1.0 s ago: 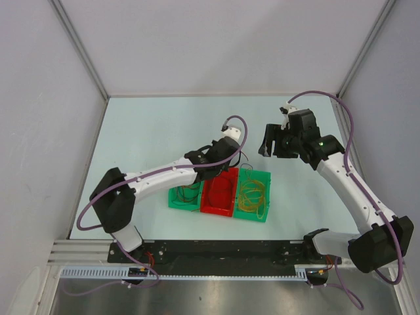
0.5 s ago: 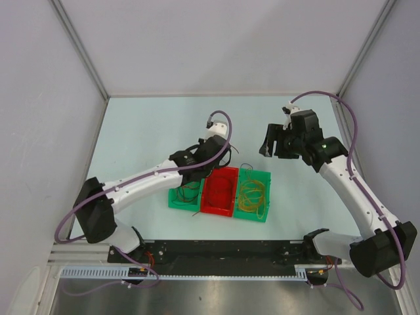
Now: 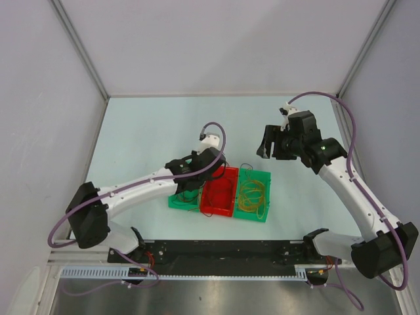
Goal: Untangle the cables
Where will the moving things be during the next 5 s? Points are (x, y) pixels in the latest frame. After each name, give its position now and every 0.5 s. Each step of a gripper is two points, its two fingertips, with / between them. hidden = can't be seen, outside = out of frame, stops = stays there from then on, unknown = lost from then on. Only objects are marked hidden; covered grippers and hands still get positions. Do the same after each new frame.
robot's left gripper: (204, 168)/(204, 168) (202, 172)/(202, 172) (205, 174)/(205, 174) (215, 168)/(215, 168) (215, 167)/(218, 168) (209, 155)/(223, 160) (174, 138)/(194, 139) (156, 157)/(176, 158) (157, 161)/(176, 161) stops
robot's right gripper: (258, 152)/(274, 153) (257, 152)/(274, 153) (258, 153)/(274, 154) (258, 154)/(275, 154) (259, 154)/(275, 155) (241, 167)/(257, 164) (210, 216)/(223, 203) (194, 220)/(206, 207) (197, 218)/(200, 215) (207, 204)/(207, 204) (214, 197)/(214, 197)

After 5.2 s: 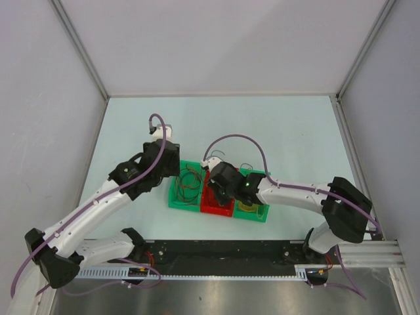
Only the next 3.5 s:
robot's left gripper: (159, 162)/(175, 163) (159, 162)/(175, 162) (159, 162)/(175, 163) (159, 162)/(175, 163) (156, 162)/(177, 163) (148, 165)/(173, 166) (148, 169)/(173, 171) (152, 169)/(177, 171)
robot's right gripper: (216, 197)/(216, 197) (220, 197)/(220, 197) (222, 201)/(223, 200) (221, 199)/(229, 193) (222, 179)/(243, 169) (240, 162)/(262, 157) (256, 166)/(279, 166) (280, 167)/(302, 174)

